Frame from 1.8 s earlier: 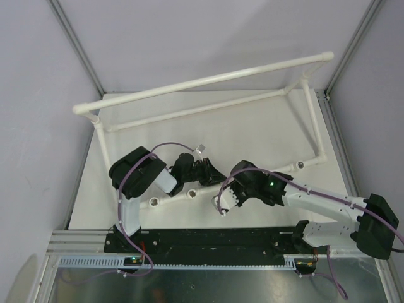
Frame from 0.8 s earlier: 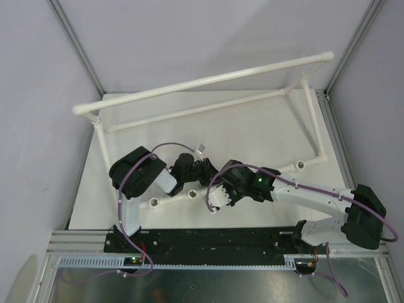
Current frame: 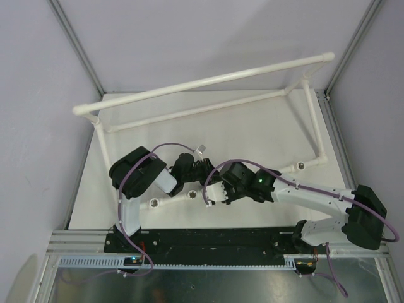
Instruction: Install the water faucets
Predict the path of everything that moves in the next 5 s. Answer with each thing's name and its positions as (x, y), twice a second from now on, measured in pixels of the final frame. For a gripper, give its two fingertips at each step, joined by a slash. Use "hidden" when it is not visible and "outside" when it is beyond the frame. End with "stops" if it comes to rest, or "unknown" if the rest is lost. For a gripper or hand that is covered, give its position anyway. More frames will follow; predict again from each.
white faucet with chrome knob: hidden hidden hidden hidden hidden hidden (224, 188) (224, 188) (226, 188) (229, 189) (233, 190)
robot's left gripper: (226, 180)/(228, 178) (226, 180)/(228, 179) (226, 180)/(228, 179) (227, 181)/(229, 180) (228, 181)/(229, 180) (228, 181)/(229, 180) (228, 181)/(229, 180) (228, 181)/(229, 180) (228, 181)/(229, 180) (228, 181)/(229, 180) (225, 165)/(229, 163)
robot's right gripper: (233, 189)/(232, 184) (233, 191)/(232, 185) (232, 192)/(232, 186) (231, 193)/(233, 187) (230, 196)/(233, 191) (229, 196)/(232, 191) (228, 195)/(232, 192) (225, 196)/(230, 193) (224, 201)/(229, 199) (227, 205)/(233, 205) (233, 195)/(237, 193)

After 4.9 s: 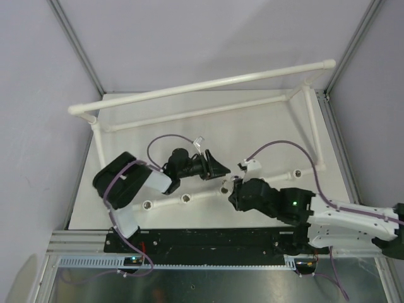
white faucet with chrome knob: (232, 190) (236, 190) (239, 189) (238, 190) (239, 191) (239, 190) (239, 186) (239, 184) (249, 182) (262, 188) (262, 189)
robot's left gripper: (225, 173)/(230, 170) (221, 158)/(222, 164) (220, 179)/(219, 189) (225, 186)/(224, 196) (225, 185)/(224, 193) (225, 188)/(224, 190) (224, 184)/(224, 187) (224, 182)/(224, 185) (214, 168)/(217, 179) (198, 177)/(209, 181) (210, 169)/(222, 172)
robot's right gripper: (230, 198)/(235, 196) (233, 200)/(236, 197) (231, 200)/(232, 197) (231, 202)/(232, 198) (231, 202)/(232, 199) (232, 201)/(233, 197) (229, 192)/(230, 187) (225, 188)/(227, 184) (238, 183)/(240, 181) (251, 190)/(257, 188) (260, 185)/(267, 184)

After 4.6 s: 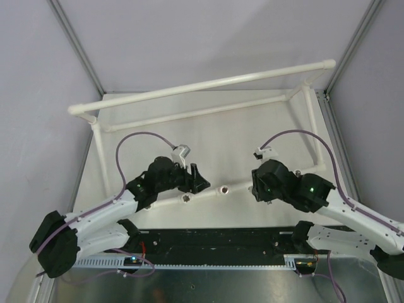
white PVC pipe frame: (203, 137) (203, 136) (204, 135) (205, 134) (206, 133) (206, 133) (207, 132) (208, 131) (209, 130) stops
white faucet with chrome knob: (264, 189) (262, 189) (260, 188) (258, 188) (255, 187) (253, 187) (251, 186) (249, 186) (247, 185) (245, 185) (243, 184)
robot's left gripper: (197, 179)/(209, 183) (211, 170)/(222, 173) (196, 180)/(205, 182) (196, 178)/(207, 186) (198, 184)/(208, 198) (201, 188)/(209, 201) (185, 171)/(199, 184) (186, 190)/(200, 202) (189, 191)/(197, 196) (200, 187)/(207, 194) (194, 179)/(201, 185)
robot's right gripper: (254, 191)/(260, 189) (256, 186)/(262, 184) (236, 194)/(241, 190) (233, 190)/(238, 186) (235, 188)/(240, 184) (236, 188)/(241, 184) (237, 189)/(242, 185) (236, 190)/(241, 186) (236, 191)/(241, 187) (237, 191)/(242, 187) (239, 189)/(244, 184)

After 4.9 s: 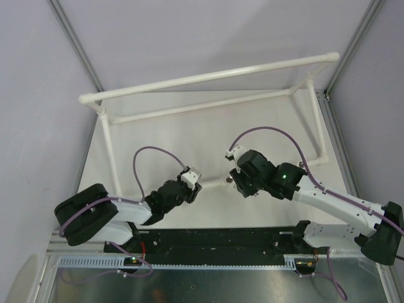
white PVC pipe frame: (210, 128) (210, 127) (209, 126) (209, 125) (209, 123) (208, 122) (209, 121) stops
robot's left gripper: (194, 180)/(201, 185) (184, 178)/(201, 190) (179, 179)/(197, 189) (190, 179)/(194, 181) (189, 176)/(195, 180) (189, 176)/(196, 179) (188, 173)/(195, 176) stops
robot's right gripper: (239, 189)/(244, 184) (239, 189)/(244, 185) (238, 189)/(243, 185) (240, 188)/(244, 184) (231, 177)/(234, 171) (229, 174)/(230, 167) (230, 175)/(230, 168) (229, 174)/(228, 168) (229, 172)/(228, 166) stops

